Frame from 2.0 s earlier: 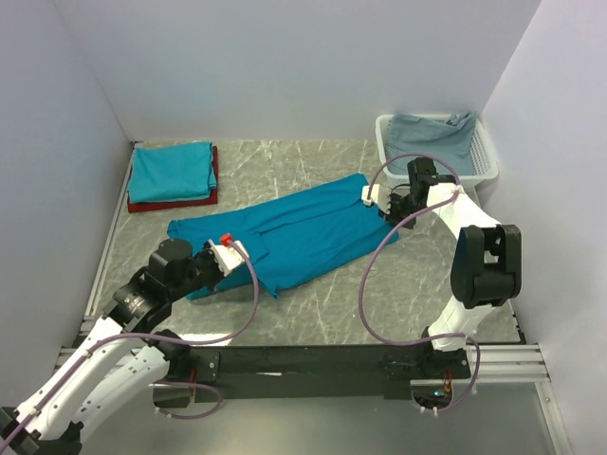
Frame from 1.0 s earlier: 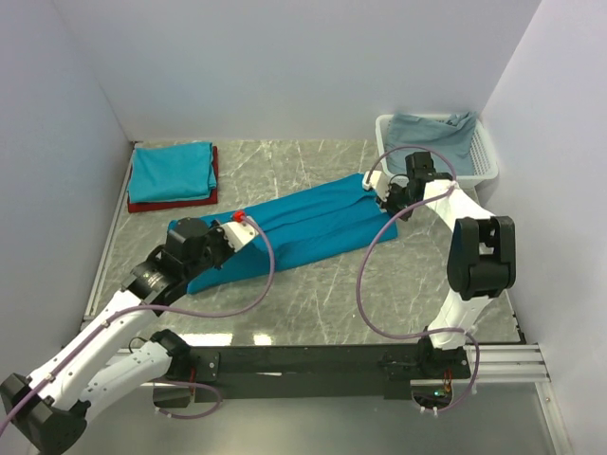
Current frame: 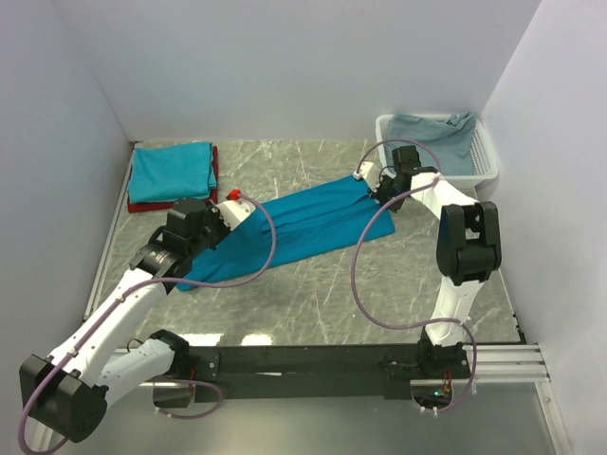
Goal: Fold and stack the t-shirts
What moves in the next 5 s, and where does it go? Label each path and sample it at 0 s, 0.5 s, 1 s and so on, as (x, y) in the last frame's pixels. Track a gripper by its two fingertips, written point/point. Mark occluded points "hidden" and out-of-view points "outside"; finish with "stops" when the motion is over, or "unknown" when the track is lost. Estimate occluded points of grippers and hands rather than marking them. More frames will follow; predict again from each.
robot's left gripper: (224, 219)/(224, 219) (223, 218)/(223, 218) (218, 216)/(218, 216) (218, 219)/(218, 219) (218, 219)/(218, 219) (220, 220)/(220, 220) (222, 217)/(222, 217) (221, 212)/(221, 212) (210, 218)/(210, 218) (209, 214)/(209, 214) (203, 213)/(203, 213)
robot's right gripper: (384, 207)/(384, 207) (380, 204)/(380, 204) (378, 197)/(378, 197) (373, 185)/(373, 185) (370, 189)/(370, 189) (367, 190)/(372, 182) (352, 192)/(357, 185) (353, 200)/(358, 193) (353, 202)/(356, 194) stops

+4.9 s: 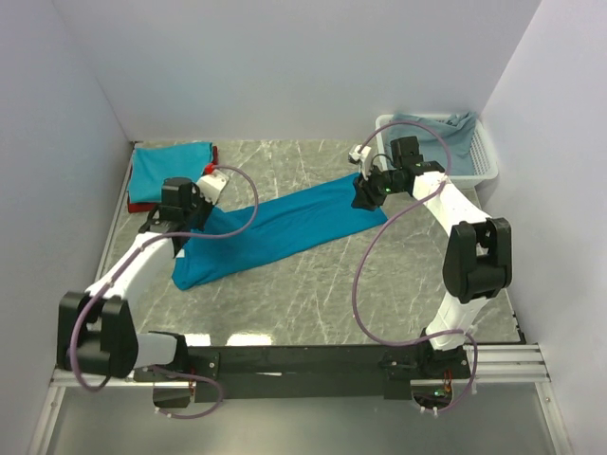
robot's left gripper: (202, 210)/(202, 210) (204, 221)/(204, 221) (204, 230)/(204, 230) (202, 215)/(202, 215) (207, 211)/(207, 211) (201, 234)/(201, 234) (198, 239)/(198, 239) (193, 223)/(193, 223) (193, 227)/(193, 227) (168, 213)/(200, 218) (163, 230)/(195, 220)
robot's right gripper: (352, 206)/(356, 198) (352, 207)/(356, 200) (352, 207)/(356, 200) (352, 208)/(356, 201) (351, 211)/(355, 204) (351, 210)/(355, 203) (351, 210)/(355, 203) (351, 212)/(354, 205) (351, 212)/(354, 205) (350, 217)/(354, 206) (365, 238)/(363, 215)

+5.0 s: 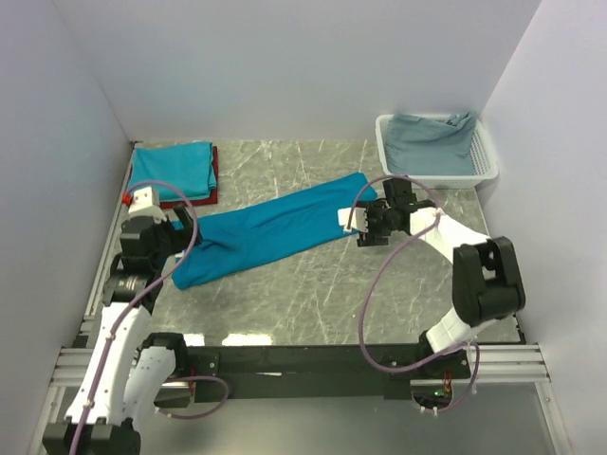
teal blue t-shirt with white neck tag: (278, 230) (278, 230) (279, 232) (287, 243) (304, 256) (304, 257) (304, 257) (307, 256) (340, 220) stops
robot's left gripper: (164, 233)/(196, 223) (162, 237)/(194, 226) (160, 236)/(192, 226) (163, 236)/(195, 226) (170, 235)/(201, 227) (184, 252)/(200, 237) (181, 250)/(197, 234) (184, 249)/(199, 235) (202, 241)/(219, 228) (231, 190)/(241, 183) (249, 186)/(259, 181)
robot's right gripper: (366, 238)/(364, 216) (366, 231)/(363, 218) (363, 225)/(363, 225) (386, 272)/(386, 272) (370, 283)/(369, 268) (288, 215)/(294, 208) (288, 226)/(297, 222) (290, 228)/(290, 228) (331, 167)/(341, 165) (332, 216)/(340, 206) (333, 236)/(340, 224)

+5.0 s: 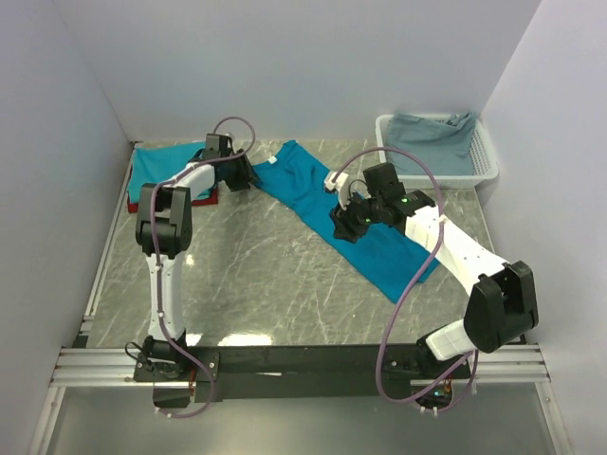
teal blue t-shirt with white neck tag: (342, 218) (341, 217) (334, 216) (331, 219) (321, 249) (309, 264) stops
robot's left gripper: (249, 186)/(259, 181) (246, 175)/(247, 174) (234, 167)/(247, 162) (197, 127)/(218, 123) (201, 186)/(222, 183) (204, 191)/(226, 189) (217, 219)/(237, 219) (216, 226)/(237, 226) stops
robot's right gripper: (333, 236)/(340, 224) (334, 237)/(340, 225) (341, 267)/(346, 251) (349, 261)/(349, 259) (305, 293)/(305, 293) (315, 239)/(320, 230) (312, 197)/(317, 195) (310, 205)/(315, 204) (310, 211)/(314, 211) (312, 210)/(312, 210) (316, 211)/(316, 211)

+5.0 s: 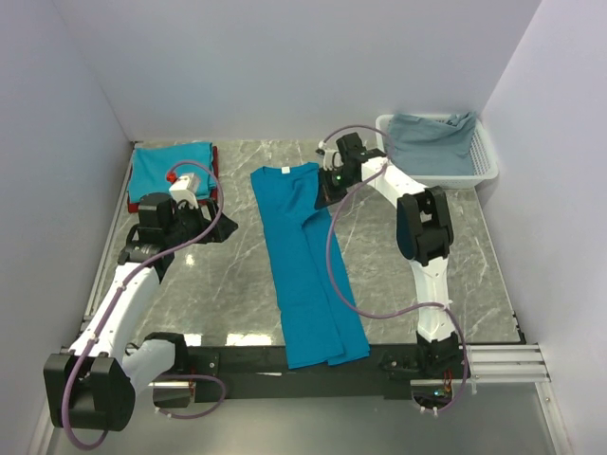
teal blue t-shirt with white neck tag: (309, 264) (309, 264) (309, 264) (309, 264) (309, 264) (306, 260) (300, 250) stops
robot's left gripper: (215, 224)/(236, 225) (215, 226)/(240, 226) (258, 236)/(275, 254) (271, 235)/(279, 237) (253, 195)/(266, 189) (256, 182)/(256, 182) (247, 167)/(257, 161) (206, 146)/(233, 142) (270, 243)/(283, 273) (292, 315)/(286, 347) (289, 323)/(282, 347)
robot's right gripper: (315, 209)/(315, 209) (321, 217)/(329, 215) (338, 229)/(347, 207) (341, 260)/(343, 254) (340, 254)/(344, 248) (345, 249)/(349, 244) (343, 236)/(350, 231) (319, 203)/(328, 202) (343, 240)/(350, 218) (351, 325)/(341, 300) (350, 325)/(340, 301)

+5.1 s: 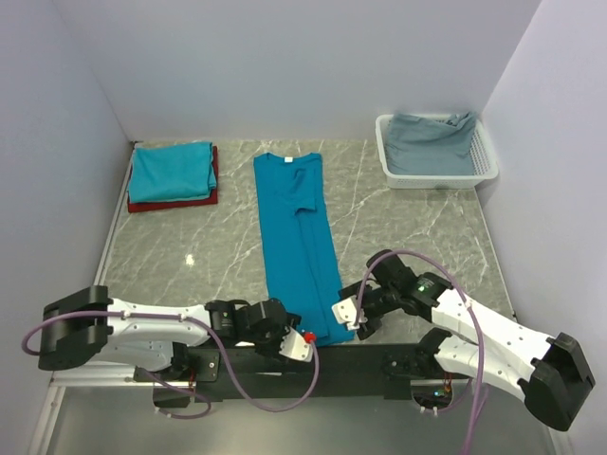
teal blue t-shirt with white neck tag: (300, 250) (298, 252) (298, 252) (298, 252) (298, 251) (297, 246) (295, 226) (293, 217) stops
robot's left gripper: (288, 324)/(283, 345) (286, 342)/(286, 343) (284, 326)/(284, 326) (283, 327)/(283, 327) (282, 330)/(282, 330) (283, 317)/(283, 318) (272, 253)/(272, 253) (270, 218)/(270, 219) (265, 206)/(271, 215) (237, 175)/(258, 193) (265, 241)/(272, 267)
robot's right gripper: (350, 326)/(339, 302) (348, 340)/(334, 318) (346, 346)/(332, 328) (342, 344)/(339, 341) (341, 322)/(341, 322) (332, 317)/(332, 317) (326, 263)/(326, 263) (315, 219)/(315, 219) (312, 210)/(314, 203) (323, 206)/(327, 197) (325, 265)/(321, 245)

